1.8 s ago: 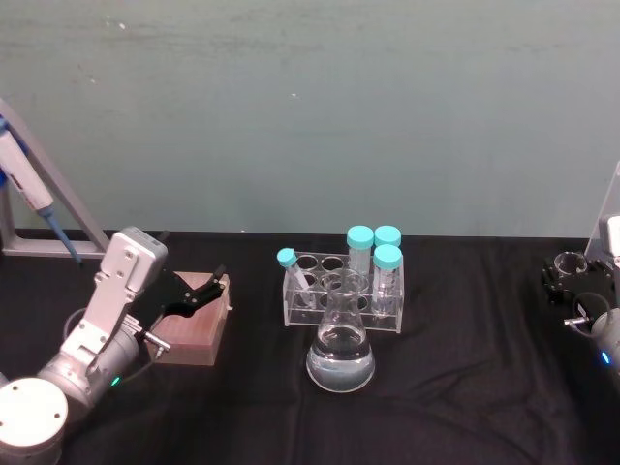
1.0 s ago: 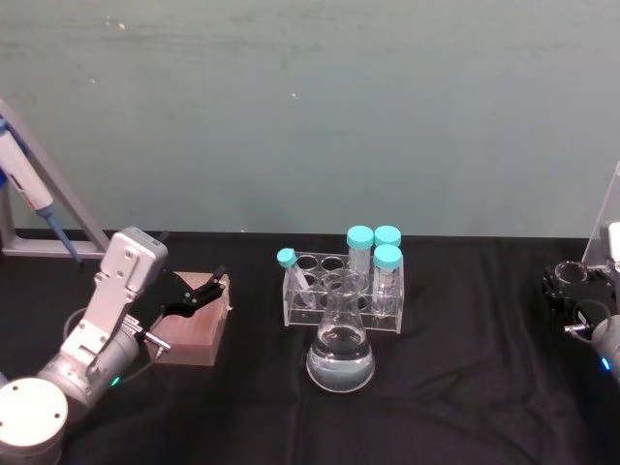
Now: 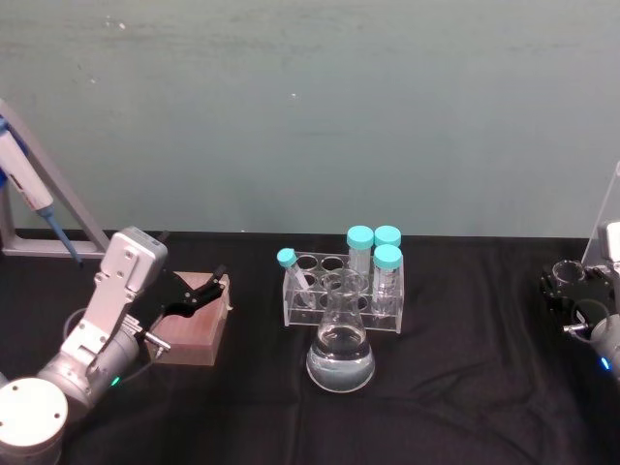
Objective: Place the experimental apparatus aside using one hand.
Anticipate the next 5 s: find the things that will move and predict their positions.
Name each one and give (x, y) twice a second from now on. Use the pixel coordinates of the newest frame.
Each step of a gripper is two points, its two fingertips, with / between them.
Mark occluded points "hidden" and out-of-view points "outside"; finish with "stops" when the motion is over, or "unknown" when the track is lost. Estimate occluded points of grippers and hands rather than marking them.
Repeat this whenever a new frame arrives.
robot's right gripper: (549, 274)/(575, 269) (550, 274)/(576, 270) (544, 276)/(582, 269) (536, 278)/(591, 268) (536, 276)/(591, 265) (532, 262)/(588, 247) (494, 250)/(548, 228) (449, 276)/(499, 244) (415, 309)/(458, 269) (393, 326)/(430, 283) (380, 328)/(414, 284)

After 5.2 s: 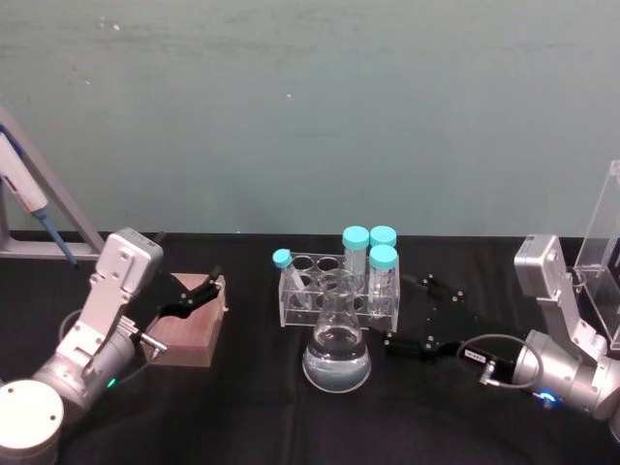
robot's right gripper: (377, 329)/(409, 284) (363, 328)/(392, 282) (350, 327)/(378, 281) (338, 325)/(365, 278) (328, 322)/(355, 276) (320, 319)/(346, 274) (318, 322)/(344, 277) (318, 323)/(344, 277) (319, 317)/(340, 281) (324, 309)/(336, 288) (325, 310)/(336, 289)

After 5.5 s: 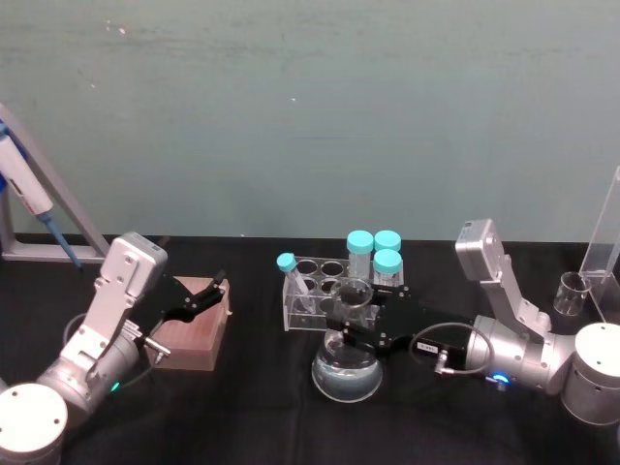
conical glass flask with liquid: (349, 347) (387, 340) (426, 333) (465, 326) (509, 318) (538, 314) (559, 309) (568, 307) (574, 307) (578, 306) (572, 305)
robot's right gripper: (332, 314)/(343, 292) (364, 308)/(377, 287) (401, 305)/(417, 286) (454, 287)/(473, 271) (500, 279)/(522, 266) (529, 274)/(552, 263) (550, 271)/(574, 261) (564, 269)/(589, 261) (570, 269)/(595, 262) stops

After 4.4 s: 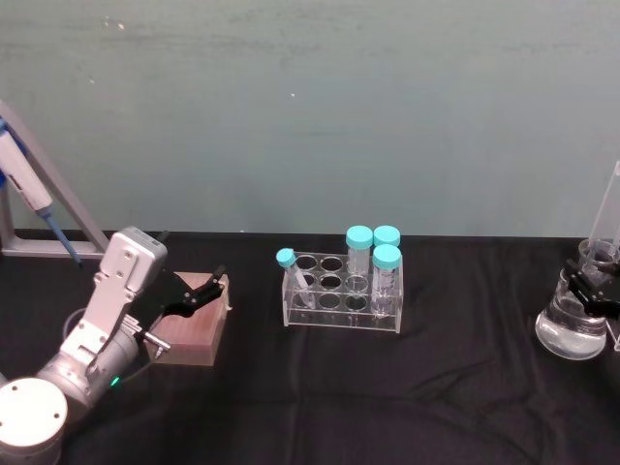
conical glass flask with liquid: (579, 306) (573, 305) (567, 305) stops
robot's right gripper: (573, 268)/(598, 261) (571, 267)/(596, 260) (563, 266)/(588, 259) (563, 268)/(587, 261) (561, 269)/(585, 262) (561, 270)/(585, 263) (551, 274)/(592, 262) (547, 275)/(600, 260) (548, 270)/(602, 254) (554, 260)/(610, 242) (556, 244)/(614, 223)

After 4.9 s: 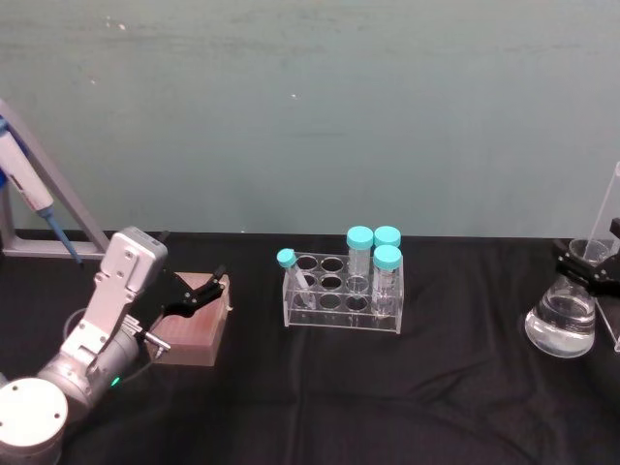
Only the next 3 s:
robot's right gripper: (557, 247)/(615, 227) (538, 245)/(594, 218) (522, 294)/(573, 262) (536, 346)/(585, 320) (537, 354)/(586, 330) stops

